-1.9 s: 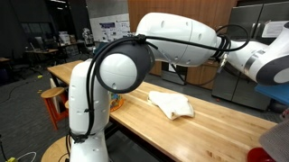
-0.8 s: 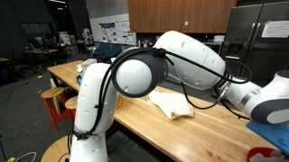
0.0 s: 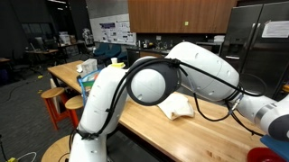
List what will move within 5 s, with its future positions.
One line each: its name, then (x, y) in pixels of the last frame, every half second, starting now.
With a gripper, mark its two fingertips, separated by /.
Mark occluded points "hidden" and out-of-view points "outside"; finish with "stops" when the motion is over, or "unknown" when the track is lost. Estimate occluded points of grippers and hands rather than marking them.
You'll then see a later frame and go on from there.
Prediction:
gripper: outside outside outside (276, 158)/(274, 158) outside outside outside outside outside outside outside

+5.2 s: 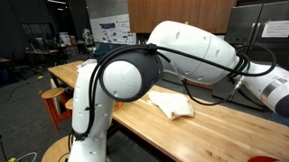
gripper: outside outside outside outside outside/(265, 159) (280, 141)/(255, 126) (242, 109)/(224, 101) (213, 93)/(199, 88) (186, 89)/(174, 87) (176, 95)/(164, 92) (176, 95)/(164, 93)

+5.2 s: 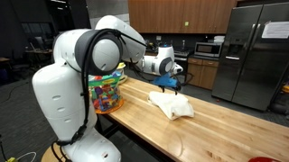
white towel: (172, 104) (172, 104) (172, 104) (172, 104) (172, 104) (172, 104) (172, 105) (172, 104) (168, 101) (161, 98) (155, 95)
gripper: (176, 95)/(164, 93) (181, 94)/(169, 91) (191, 95)/(178, 92) (189, 104)/(176, 100) (182, 107)/(170, 102) (180, 111)/(169, 106) (182, 114)/(172, 110) (180, 111)/(177, 109) (184, 103)/(183, 103) (176, 97)/(176, 97) (160, 94)/(160, 94)

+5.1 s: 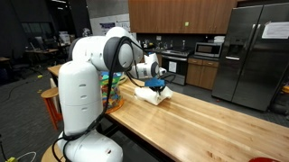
white towel: (153, 94) (163, 100) (172, 97) (175, 94) (161, 98) (149, 101) (150, 101) (149, 101) (143, 99) (136, 97) (136, 98)
gripper: (160, 95)/(159, 95) (174, 99)/(173, 99) (191, 90)/(190, 90) (187, 83)/(186, 84) (175, 92)/(174, 92) (161, 98)/(160, 98) (163, 98)/(162, 98) (162, 94)/(161, 94) (151, 90)/(150, 90) (142, 89)/(142, 89) (142, 91)/(142, 91)

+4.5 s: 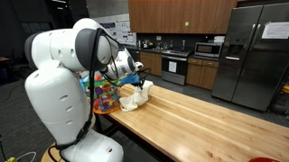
white towel: (136, 97) (136, 98) (148, 104) (159, 107) (164, 103) (162, 100) (158, 102) (161, 104) (168, 103) (167, 97) (160, 93)
gripper: (142, 89)/(142, 89) (142, 91)/(142, 91) (154, 103)/(154, 103) (175, 107)/(174, 107) (178, 97)/(177, 97) (167, 93)/(167, 93) (160, 96)/(160, 95) (173, 102)/(172, 102) (179, 99)/(179, 99) (177, 90)/(176, 90) (167, 84)/(167, 84)

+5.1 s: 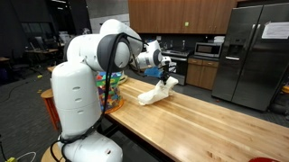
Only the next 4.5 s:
white towel: (158, 92) (156, 97) (169, 105) (184, 111) (187, 109) (175, 101) (163, 101) (164, 109) (184, 122) (195, 125)
gripper: (165, 84)/(165, 84) (165, 91)/(164, 91) (180, 103)/(180, 103) (197, 112)/(196, 112) (200, 109)/(200, 108) (184, 96)/(183, 96) (164, 98)/(163, 97) (168, 117)/(168, 117) (196, 140)/(196, 139) (205, 123)/(204, 122)

